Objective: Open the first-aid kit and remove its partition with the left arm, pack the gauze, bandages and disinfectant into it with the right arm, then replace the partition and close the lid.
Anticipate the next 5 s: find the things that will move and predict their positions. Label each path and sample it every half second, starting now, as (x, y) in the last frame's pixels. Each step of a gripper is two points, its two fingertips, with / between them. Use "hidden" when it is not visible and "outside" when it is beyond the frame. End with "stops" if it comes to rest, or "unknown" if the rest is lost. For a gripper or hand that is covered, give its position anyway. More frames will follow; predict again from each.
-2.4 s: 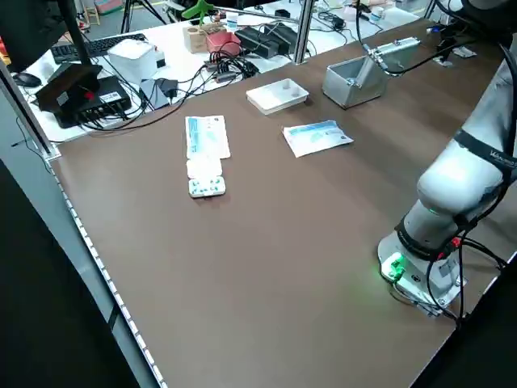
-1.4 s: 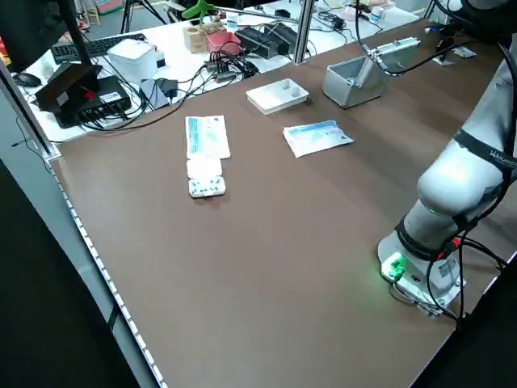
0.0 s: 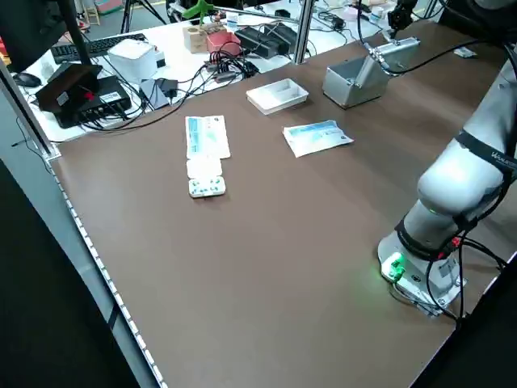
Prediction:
small white packet: (390, 39) (374, 43) (362, 50) (357, 60) (355, 70) (353, 80) stops
black robot gripper: (391, 36)/(393, 37) (373, 38)/(376, 39) (361, 44)/(364, 45) (357, 54)/(359, 55) (355, 56)/(360, 59) (352, 56)/(361, 61) (370, 41)/(380, 46) (390, 24)/(400, 29) outside outside outside

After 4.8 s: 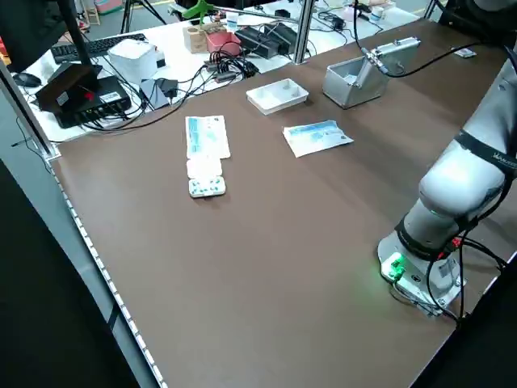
small blue and white packet: (464, 52) (464, 52) (464, 52) (460, 50) (454, 48) (447, 46) (430, 39) (408, 37) (383, 43) (367, 51) (361, 63)
black robot gripper: outside outside (454, 50)/(464, 53) (451, 48)/(460, 51) (447, 45)/(453, 48) (442, 43)/(446, 44) (425, 35)/(428, 36) (403, 32)/(406, 33) (381, 36)/(384, 37) (367, 41)/(371, 43) (362, 46)/(369, 50)

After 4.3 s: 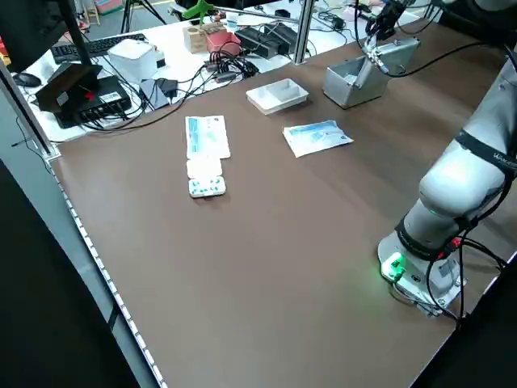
small blue and white packet: (370, 46) (364, 58) (357, 69) (352, 78) stops
black robot gripper: (369, 38)/(372, 40) (364, 43)/(370, 47) (359, 49)/(367, 53) (347, 52)/(359, 57) (309, 47)/(326, 48) (273, 44)/(295, 40) (270, 68)/(290, 62) (268, 89)/(287, 81) (268, 96)/(286, 89) (268, 102)/(285, 95) (268, 103)/(283, 97)

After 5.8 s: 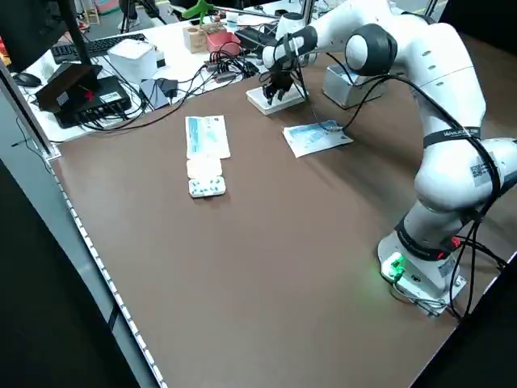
white partition tray: (277, 96) (277, 96) (277, 96) (276, 96) (277, 84) (278, 67) (291, 50) (307, 37) (326, 34) (342, 33) (350, 38)
black robot gripper: (270, 105)/(280, 100) (271, 104)/(279, 100) (272, 104)/(277, 101) (273, 103)/(276, 101) (274, 91)/(276, 89) (275, 73)/(278, 71) (289, 56)/(292, 55) (306, 42)/(309, 41) (324, 40)/(326, 39) (339, 39)/(342, 38) (346, 44)/(349, 42)

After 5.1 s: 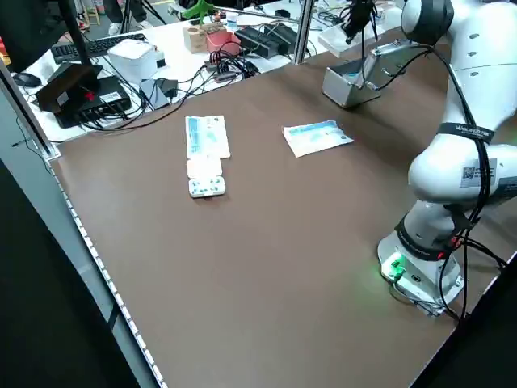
white partition tray: (351, 39) (354, 44) (357, 46) (359, 48) (359, 50) (360, 51) (362, 54) (362, 57) (361, 61) stops
black robot gripper: (347, 44)/(350, 43) (350, 49)/(353, 47) (353, 52)/(356, 50) (355, 54)/(357, 52) (356, 55)/(358, 54) (357, 57)/(360, 55) (359, 59)/(361, 58) (359, 63)/(362, 61) (360, 67)/(362, 65) stops

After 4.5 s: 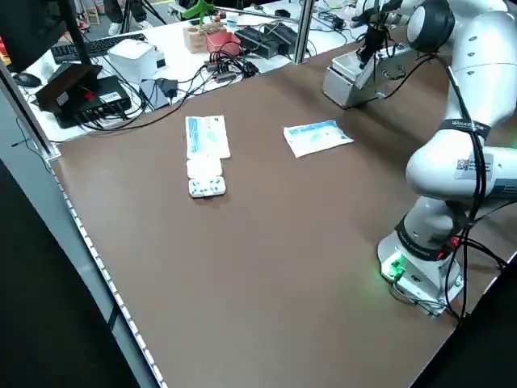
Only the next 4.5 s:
white partition tray: (362, 63) (361, 64) (360, 65) (360, 66) (359, 67) (359, 67) (359, 67) (359, 67) (358, 70) (357, 73)

